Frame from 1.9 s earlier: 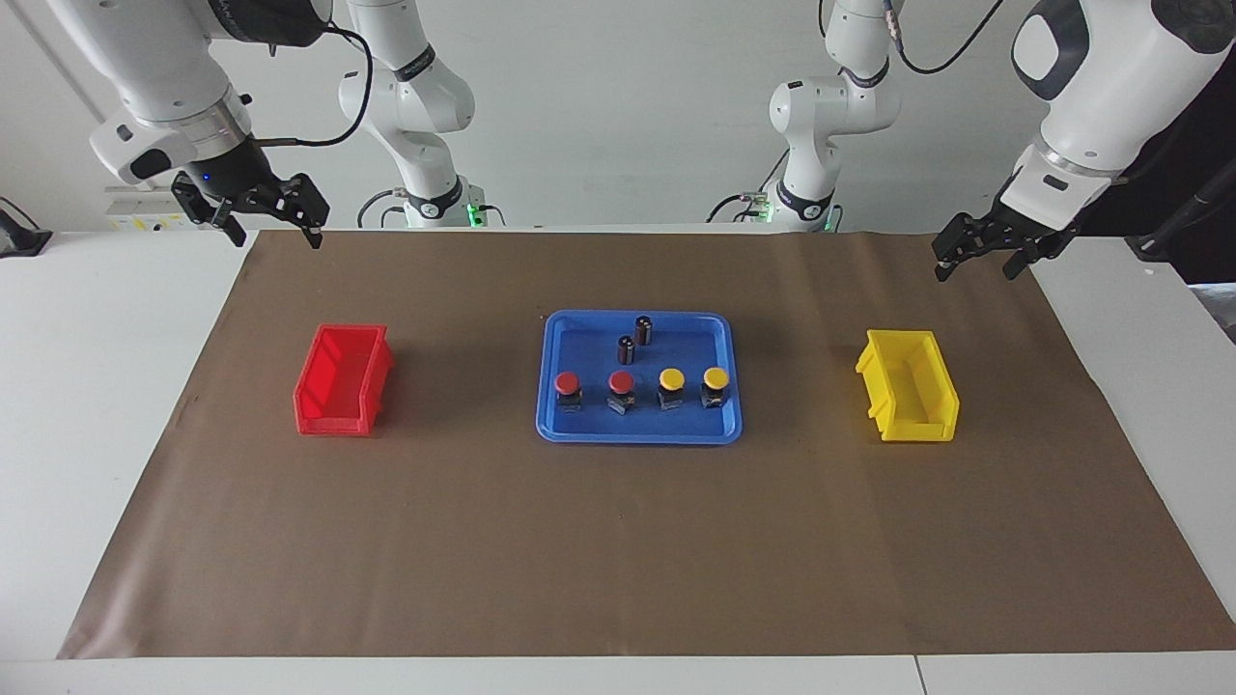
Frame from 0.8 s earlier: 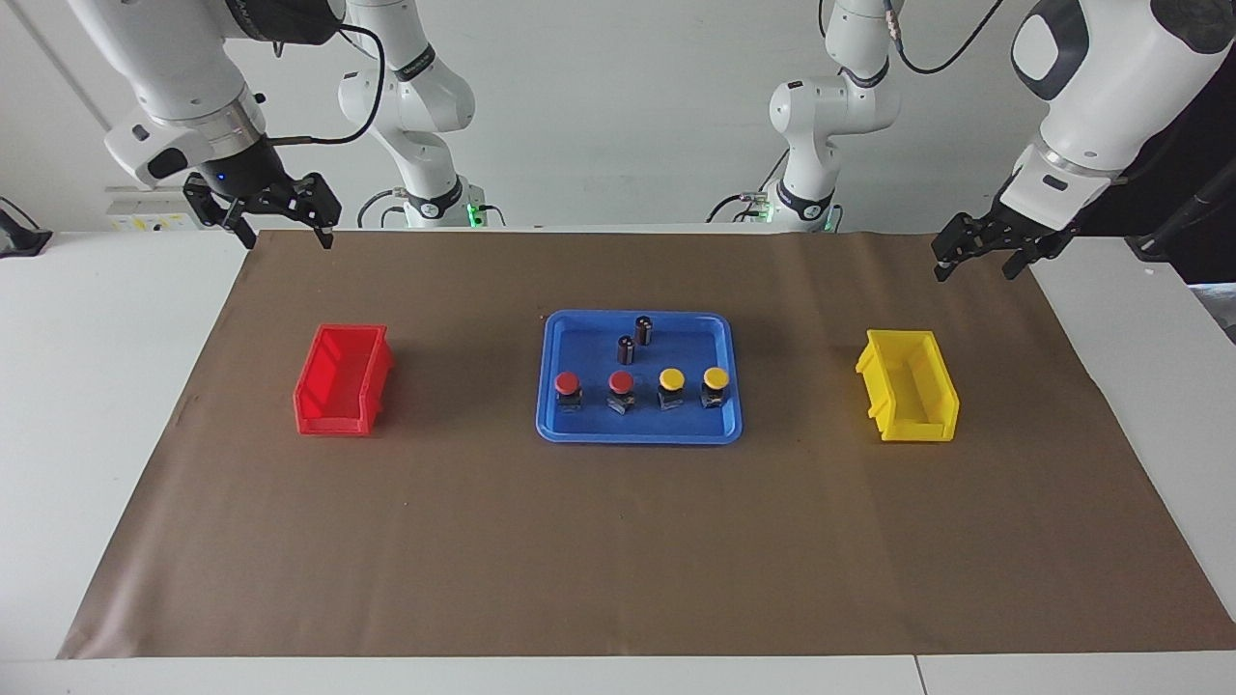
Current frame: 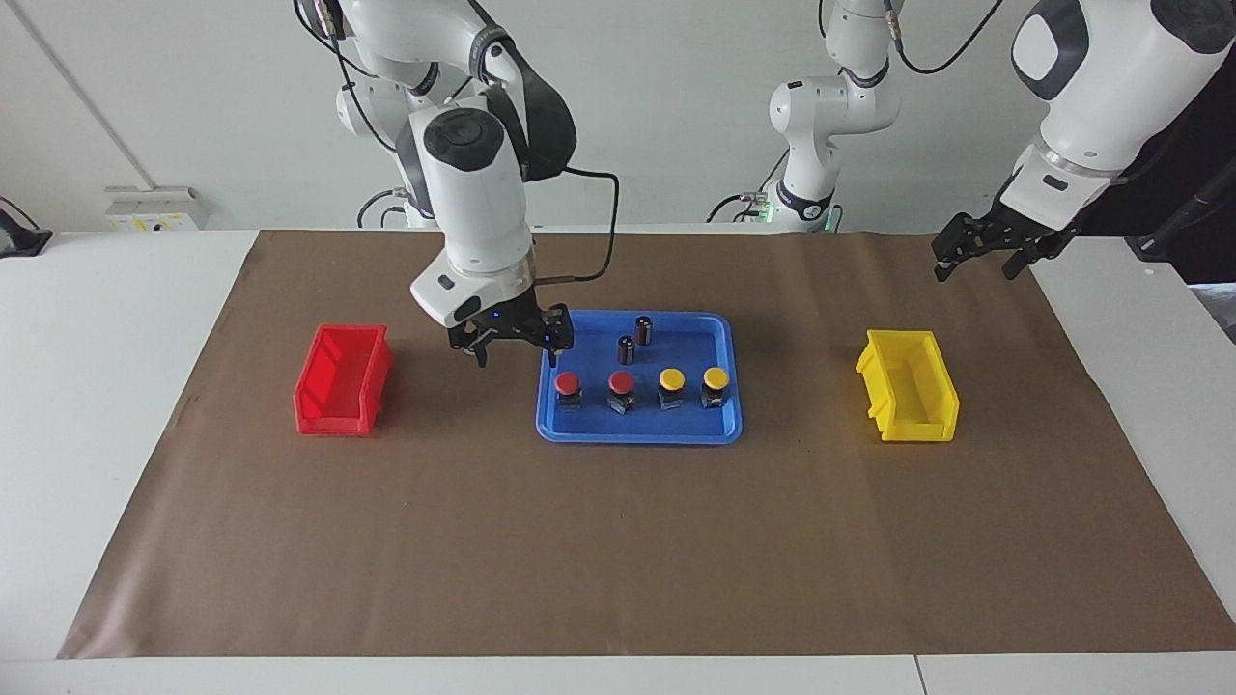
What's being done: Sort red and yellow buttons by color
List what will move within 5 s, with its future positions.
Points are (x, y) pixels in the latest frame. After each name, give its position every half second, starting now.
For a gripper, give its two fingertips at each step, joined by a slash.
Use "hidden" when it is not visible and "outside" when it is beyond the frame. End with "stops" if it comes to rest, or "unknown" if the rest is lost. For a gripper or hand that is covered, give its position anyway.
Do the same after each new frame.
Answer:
red push button: (568, 390) (568, 390) (568, 390) (568, 390) (568, 390) (544, 380) (460, 352) (340, 326) (337, 343) stops
yellow push button: (715, 386) (715, 386) (715, 386) (715, 386) (715, 386) (715, 386) (715, 386) (715, 386) (715, 386) (715, 386) (744, 365)
robot's left gripper: (944, 276)/(1007, 274) (940, 276)/(1004, 274) (941, 276)/(1004, 274) (933, 274)/(995, 271) (930, 274)/(991, 272) (929, 274)/(990, 272) (851, 316)/(909, 309) (705, 367)/(752, 361) (704, 374)/(748, 368) (697, 385)/(735, 380) (708, 374)/(730, 371)
robot's right gripper: (485, 362)/(549, 363) (529, 379)/(587, 379) (534, 381)/(582, 380) (543, 386)/(587, 384) (549, 391)/(586, 390) (556, 392)/(580, 391) (432, 348)/(460, 346) (308, 325)/(336, 321) (323, 341)/(349, 338) (336, 351)/(361, 347) (328, 346)/(352, 342)

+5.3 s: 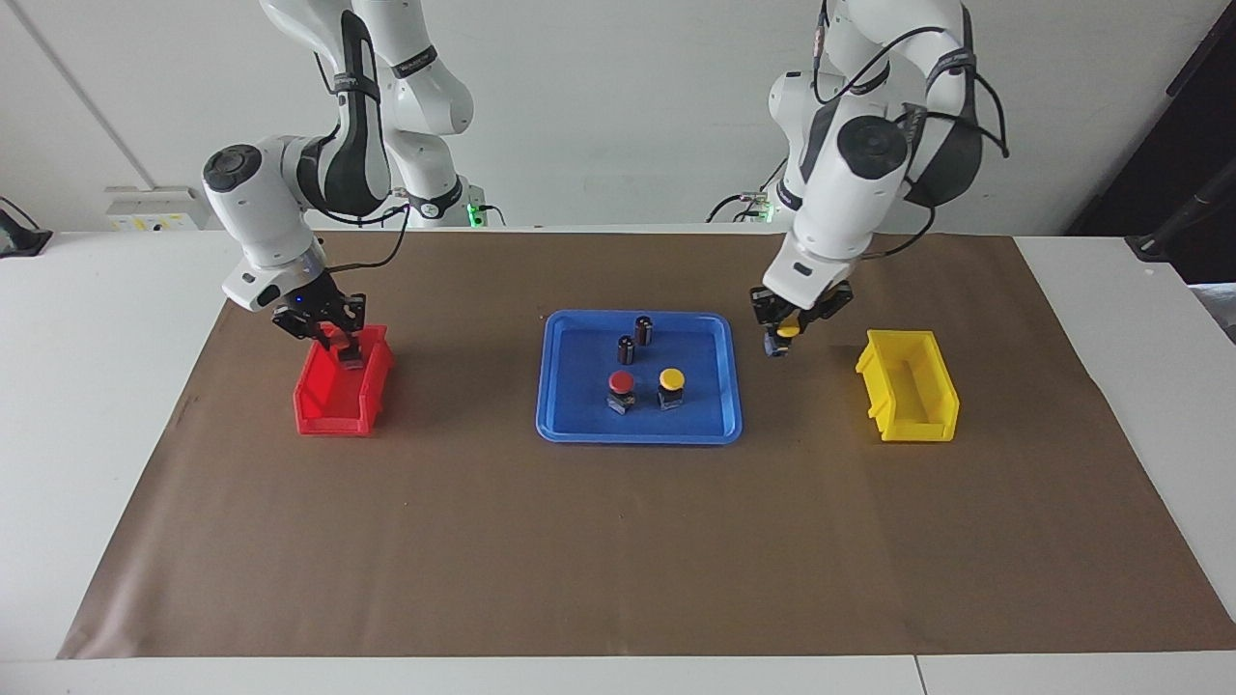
red push button: (620, 392) (620, 392) (620, 392) (620, 392) (620, 392) (620, 392) (620, 392) (606, 389) (436, 362) (310, 357) (327, 381)
yellow push button: (782, 338) (932, 331) (921, 354) (906, 361) stops
robot's left gripper: (771, 333)/(796, 331) (929, 324)/(954, 325) (915, 351)/(939, 350) (897, 360)/(919, 359) (890, 364)/(917, 363) (898, 361)/(932, 359) (948, 269)/(1011, 269) (910, 286)/(973, 285) (747, 348)/(802, 342) (652, 381)/(704, 372) (654, 390)/(700, 381)
robot's right gripper: (330, 349)/(354, 345) (332, 354)/(357, 350) (316, 343)/(356, 336) (395, 329)/(446, 322) (580, 378)/(628, 379) (605, 386)/(649, 388) (604, 390)/(644, 392) (603, 388)/(627, 390) (415, 351)/(445, 351) (283, 366)/(311, 363) (308, 380)/(334, 377)

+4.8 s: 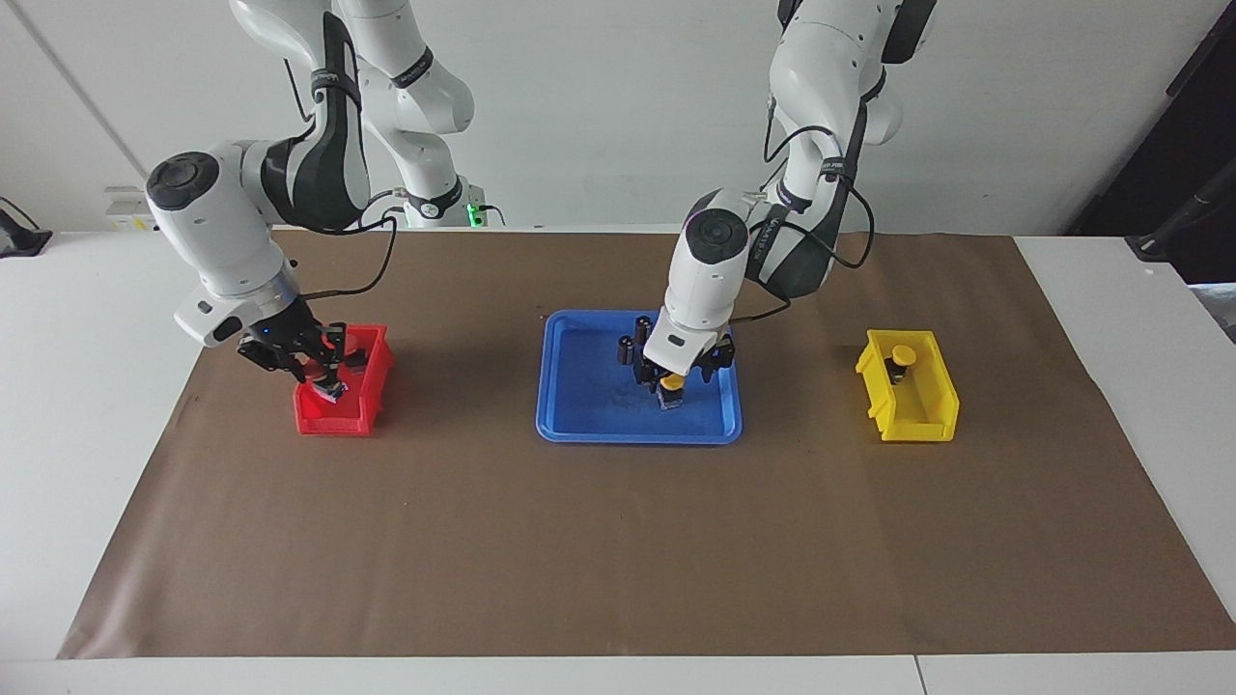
yellow push button: (670, 388) (670, 388) (672, 384) (787, 380) (900, 381) (930, 389) (919, 394) stops
robot's left gripper: (652, 390)/(702, 380) (655, 391)/(695, 382) (657, 386)/(679, 382) (766, 376)/(791, 372) (921, 375)/(948, 376) (930, 385)/(956, 387) (917, 393)/(941, 395) (906, 400)/(930, 402) (903, 400)/(937, 403) (915, 389)/(954, 393) (952, 313)/(1019, 320)
robot's right gripper: (306, 380)/(332, 377) (314, 381)/(340, 378) (321, 387)/(346, 384) (324, 388)/(351, 385) (300, 374)/(358, 367) (258, 293)/(325, 286) (227, 235)/(300, 231) (225, 248)/(297, 248) stops

